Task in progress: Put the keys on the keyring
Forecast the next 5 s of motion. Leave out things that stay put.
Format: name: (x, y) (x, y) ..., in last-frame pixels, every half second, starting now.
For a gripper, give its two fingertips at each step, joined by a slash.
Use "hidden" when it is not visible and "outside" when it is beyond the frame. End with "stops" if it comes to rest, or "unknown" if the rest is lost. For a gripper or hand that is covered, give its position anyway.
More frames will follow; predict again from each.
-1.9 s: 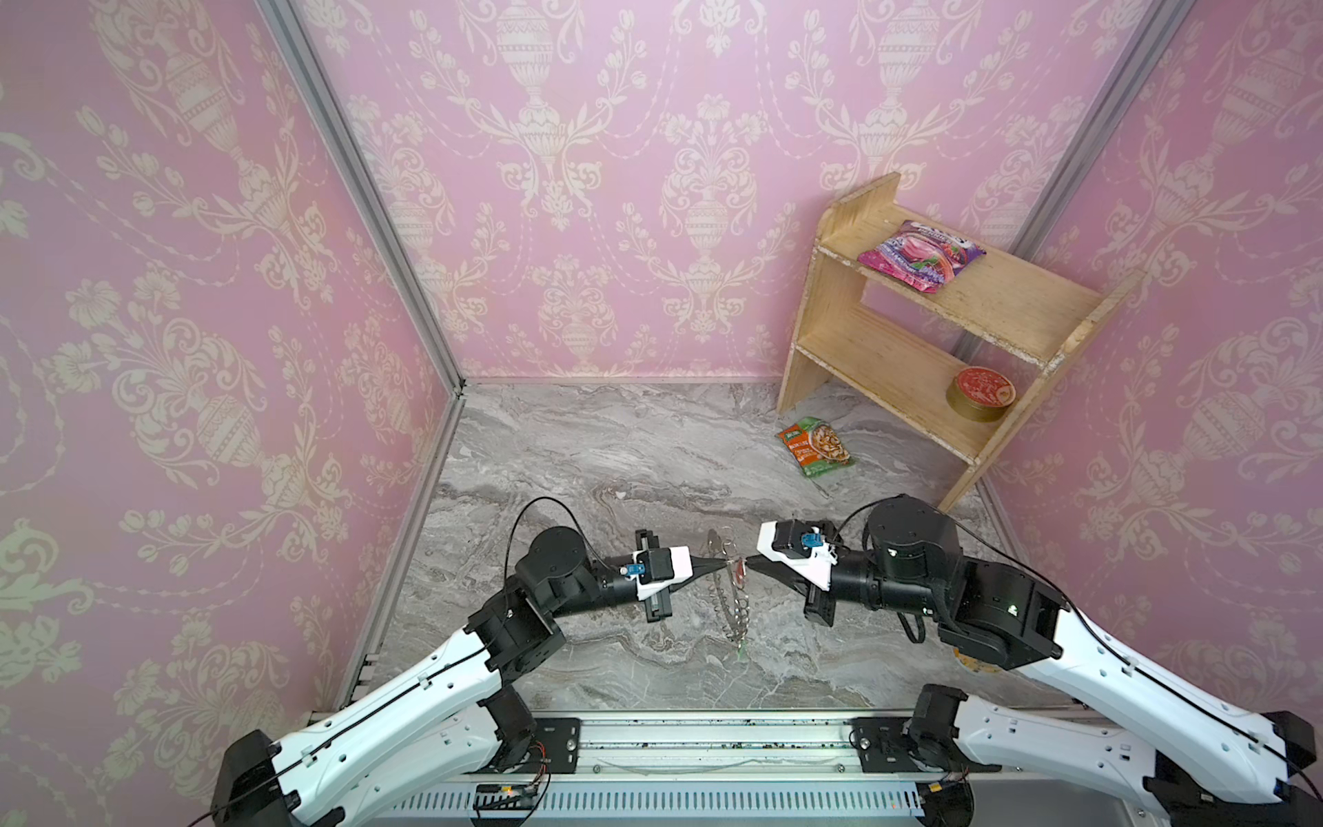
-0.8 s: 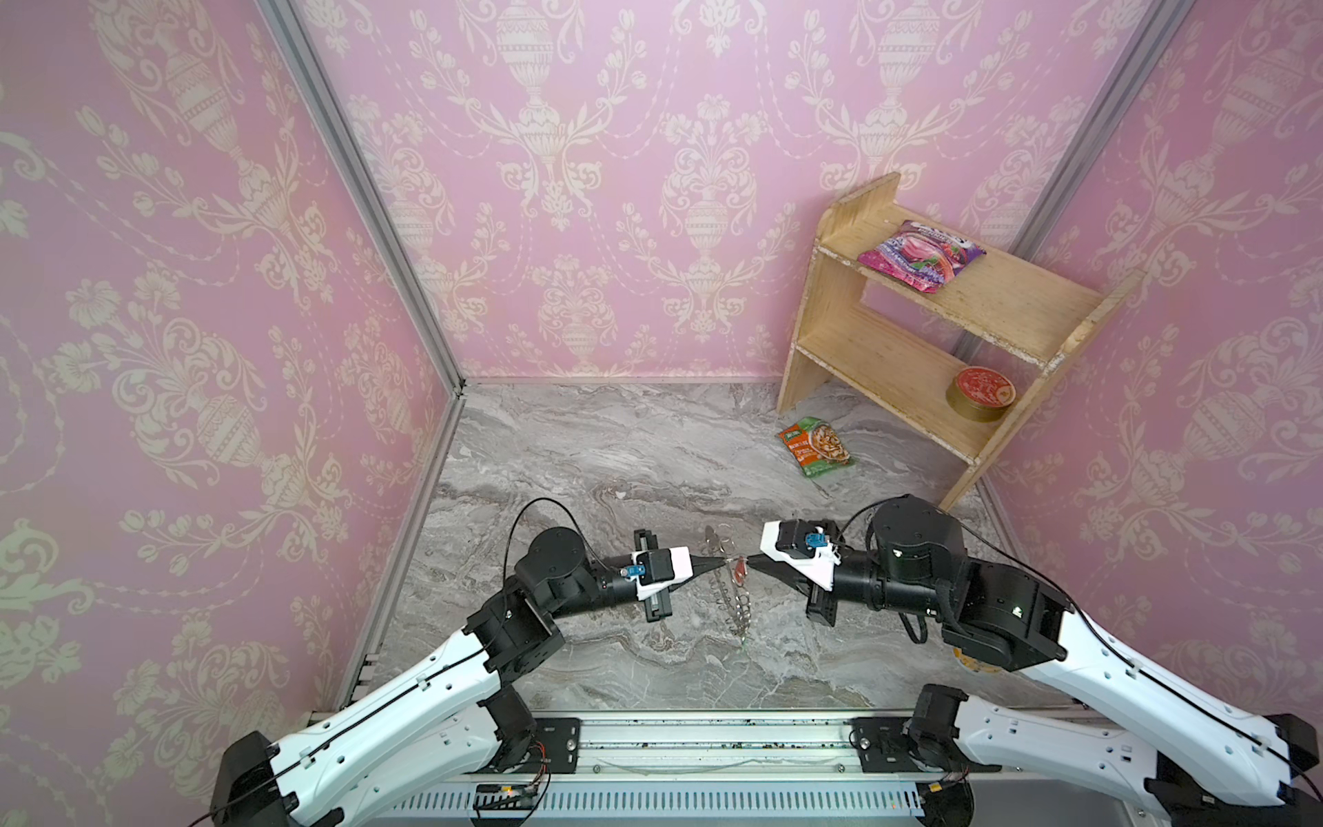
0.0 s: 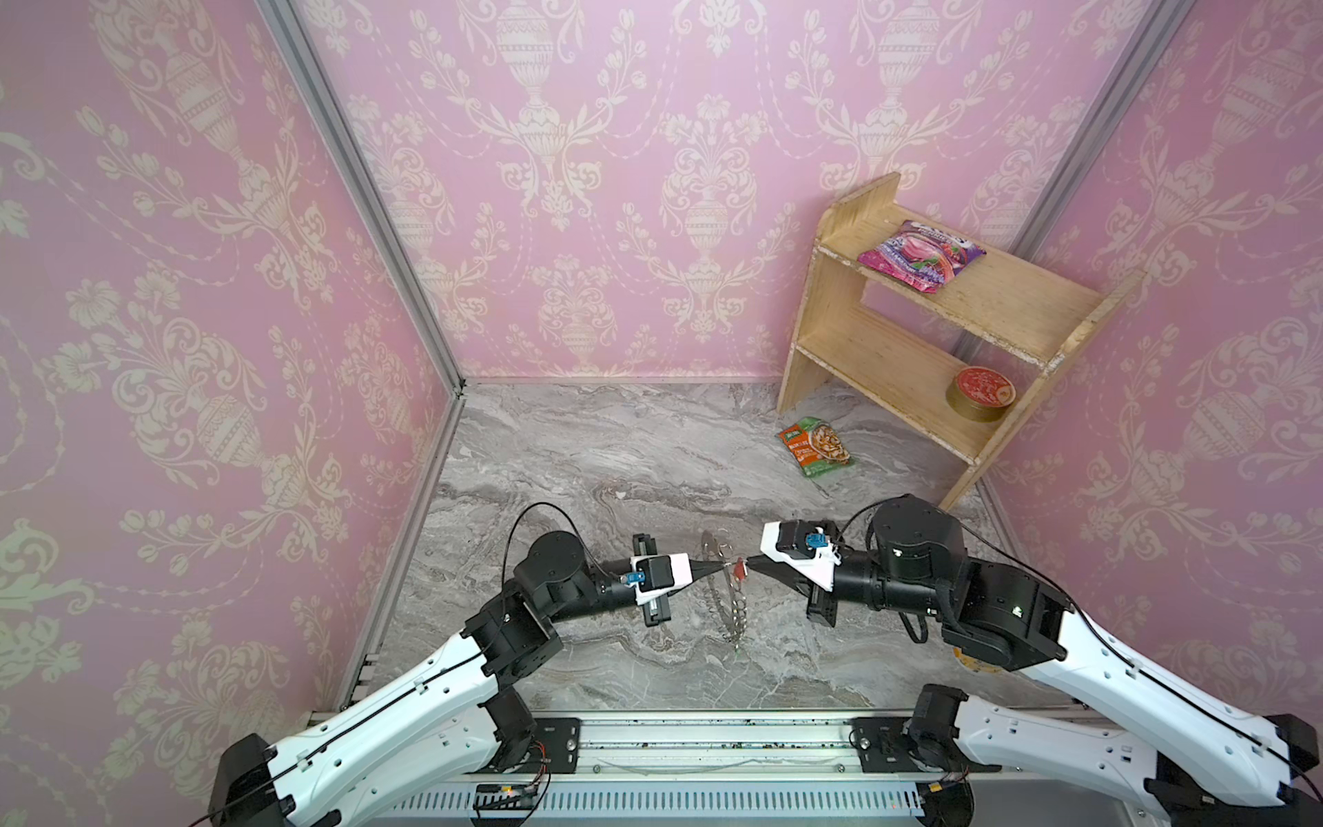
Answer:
red-headed key: (738, 569) (755, 583) (763, 589) (759, 585) (756, 585) (755, 583) (756, 578) (759, 576) (759, 560) stops
green-headed key: (736, 649) (740, 653) (749, 656) (761, 654) (761, 649) (749, 652) (734, 658) (721, 641) (734, 645) (745, 634) (750, 625)
robot's right gripper: (748, 563)/(748, 563) (773, 582)/(773, 582) (773, 583)/(773, 583) (767, 577)/(767, 577) (765, 579)/(765, 579) (763, 579)/(763, 579) (763, 575)/(763, 575) (770, 570)/(770, 570) (768, 554)/(768, 554) stops

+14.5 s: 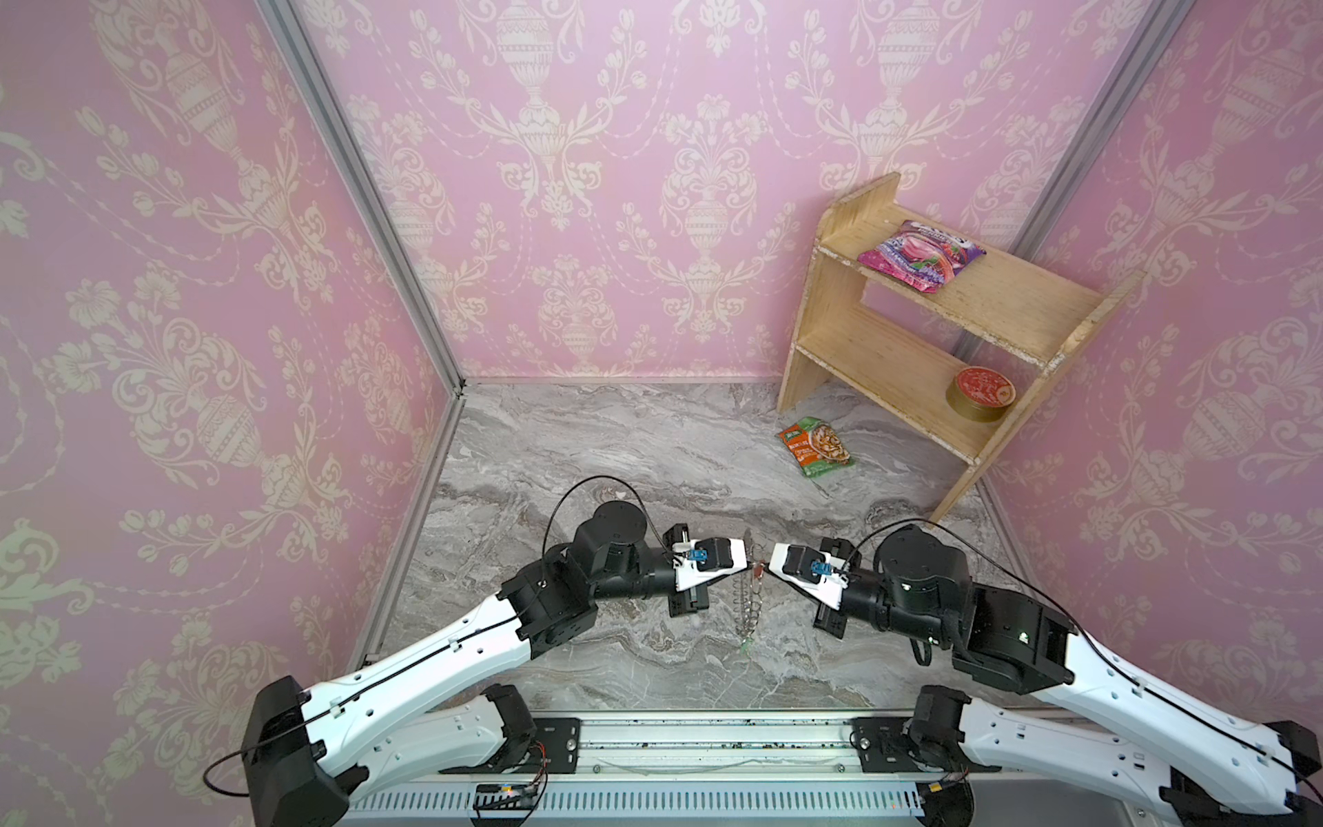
robot's right gripper: (764, 569)/(764, 569) (765, 570)/(765, 570) (765, 573)/(765, 573) (764, 576)/(764, 576) (765, 581)/(765, 581) (764, 581)/(764, 581) (765, 575)/(765, 575) (767, 569)/(767, 569) (767, 574)/(770, 562) (776, 581)/(790, 544) (764, 595)/(785, 538)

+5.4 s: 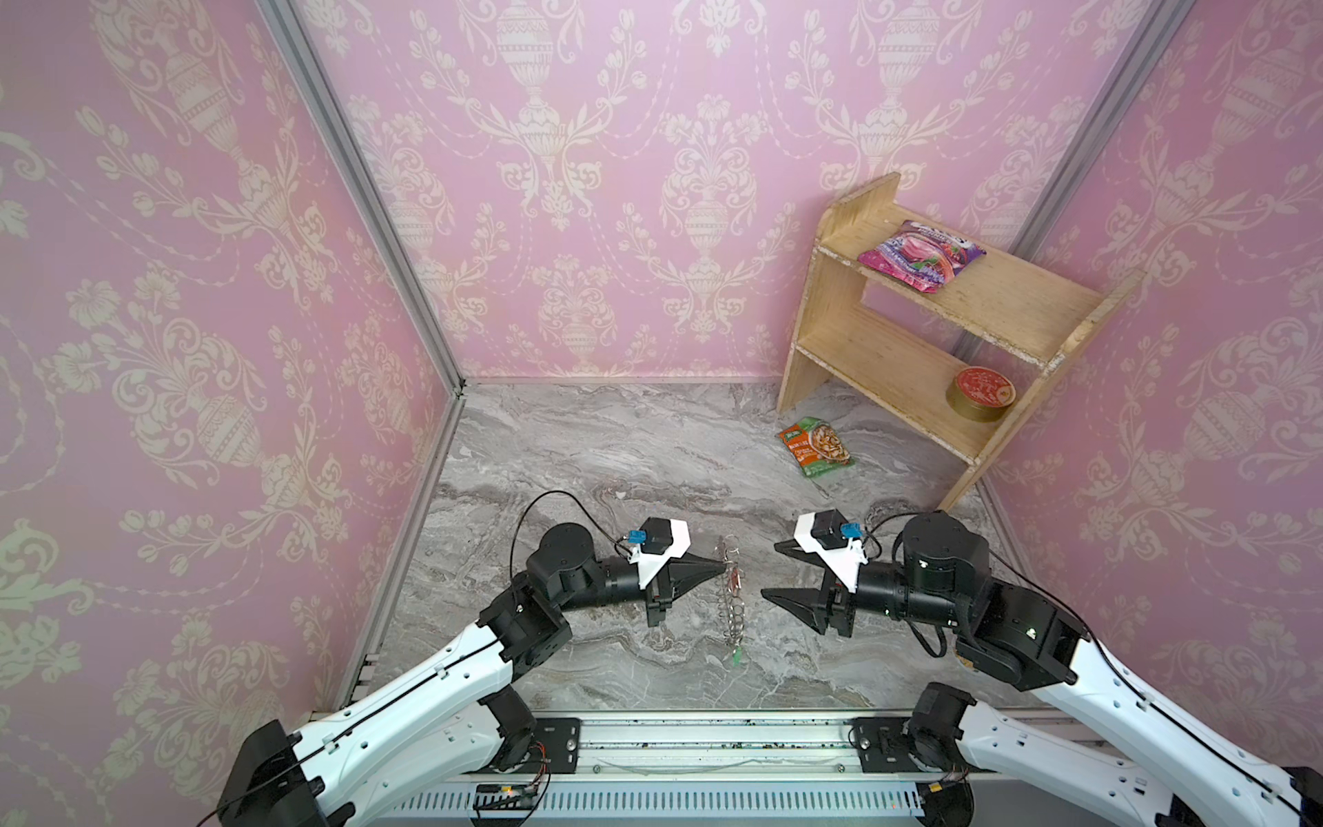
robot's left gripper: (724, 568)/(724, 568) (729, 574)/(729, 575) (729, 575)/(729, 576) (729, 575)/(729, 576) (730, 576)/(730, 576) (725, 554)/(732, 587) (739, 559)/(743, 575) (745, 570)/(747, 583) (745, 572)/(746, 579) (746, 575)/(746, 575) (743, 565)/(743, 565)
robot's right gripper: (762, 590)/(774, 550) (747, 573)/(750, 557) (743, 576)/(744, 567) (739, 578)/(739, 572) (740, 574)/(740, 574) (750, 583)/(750, 583) (750, 581)/(750, 581) (752, 573)/(752, 573) (750, 574)/(750, 574) (750, 576)/(750, 574) (756, 578)/(759, 564)

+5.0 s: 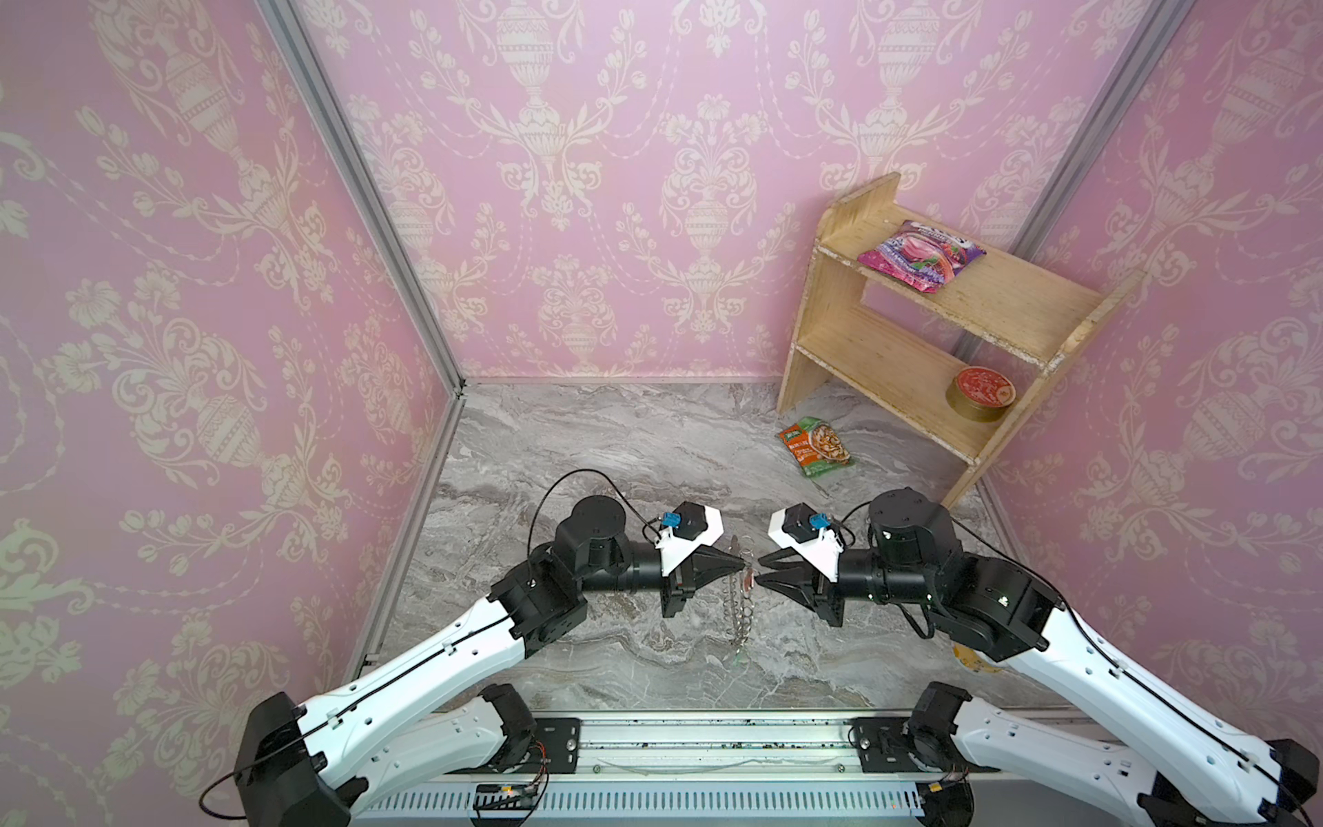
green-headed key: (738, 649) (746, 648) (728, 639) (726, 638) (744, 642) (742, 650) (740, 652) (775, 647) (729, 657) (715, 653) (755, 653)

